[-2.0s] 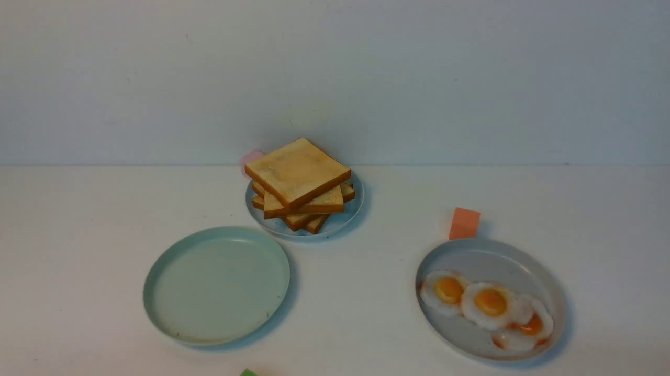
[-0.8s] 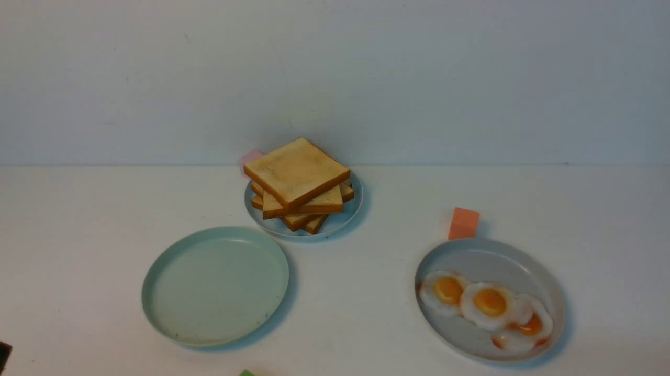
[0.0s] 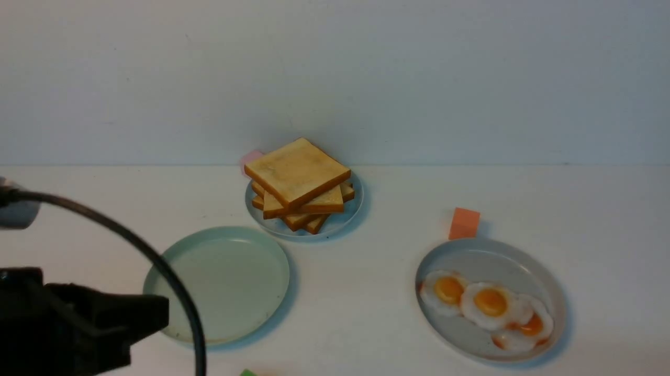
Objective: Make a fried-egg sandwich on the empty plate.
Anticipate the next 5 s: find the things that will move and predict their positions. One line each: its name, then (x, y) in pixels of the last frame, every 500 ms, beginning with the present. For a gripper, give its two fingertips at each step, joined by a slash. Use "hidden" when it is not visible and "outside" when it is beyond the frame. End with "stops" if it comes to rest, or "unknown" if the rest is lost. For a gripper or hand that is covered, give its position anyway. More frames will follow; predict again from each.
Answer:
toast slice: (297, 172) (297, 172) (297, 172) (297, 172) (296, 168) (275, 170) (221, 247) (220, 280) (219, 288) stops
robot's left gripper: (159, 314)/(159, 314) (227, 270)/(228, 270) (308, 191)/(309, 191) (306, 171)/(327, 188) (306, 178)/(320, 190) (306, 136)/(312, 140) (237, 258)/(243, 263) (237, 287)/(242, 294) (225, 245)/(262, 274) (113, 268)/(113, 268) (25, 333)/(25, 333)
robot's right gripper: outside outside outside outside outside outside outside outside (639, 339)/(645, 331) (510, 322)/(533, 295) (480, 332)/(509, 289)

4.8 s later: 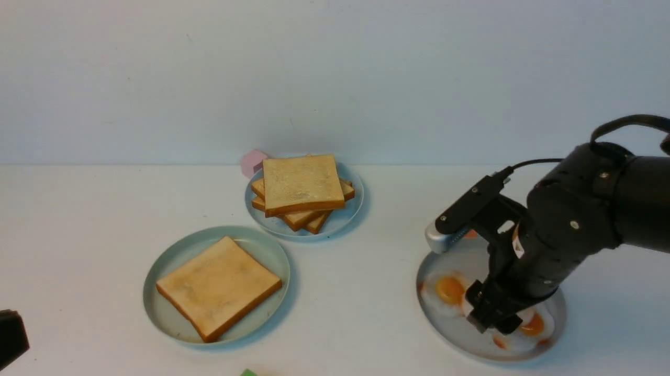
fried egg: (490, 305) (490, 305) (492, 302) (497, 288) (425, 234) (326, 240) (226, 262) (218, 275) (212, 285) stops
robot's left gripper: (21, 327)/(21, 327) (27, 335)/(27, 335) (32, 348)/(32, 348) (32, 364)/(32, 364) (19, 355)/(19, 355) (3, 323)/(4, 323) (3, 325)/(3, 325) (3, 326)/(3, 326) (3, 327)/(4, 328) (32, 363)/(33, 364) (222, 279)/(222, 279)
robot's right gripper: (486, 319)/(518, 282) (475, 341)/(497, 298) (479, 333)/(495, 300) (495, 284)/(498, 279) (456, 233)/(460, 228) (235, 261)/(239, 256) (225, 253)/(229, 248) (219, 258)/(229, 246) (202, 306)/(233, 263) (262, 204)/(279, 184) (502, 173)/(502, 173)

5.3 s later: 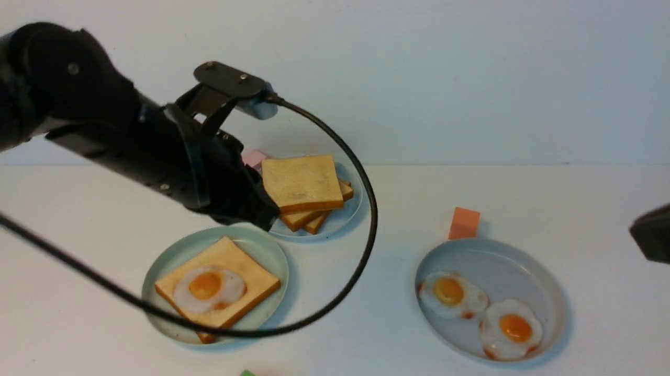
toast slice: (303, 186) (303, 186) (303, 185) (301, 173) (298, 154) (247, 197) (216, 262) (218, 268) (219, 279) stops
robot's left gripper: (271, 218)/(271, 218) (298, 178)/(308, 191) (297, 196)/(308, 217) (300, 203)/(300, 204) (301, 158)/(301, 159) (252, 215)/(253, 216) (223, 275)/(223, 275) (227, 282)/(231, 286) (222, 271)/(241, 291) (163, 201)/(163, 201) (53, 344)/(53, 344)
robot's right gripper: (638, 234)/(639, 234) outside outside outside outside outside outside outside outside outside outside

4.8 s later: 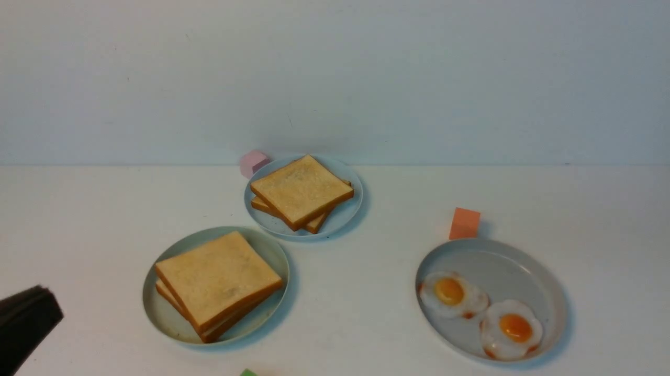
robot's left gripper: (55, 300)/(55, 300) (59, 350)/(59, 350) (59, 349)/(59, 350) (59, 349)/(59, 350) (59, 350)/(60, 351) (59, 350)/(61, 351) (0, 318)/(1, 318) outside stops

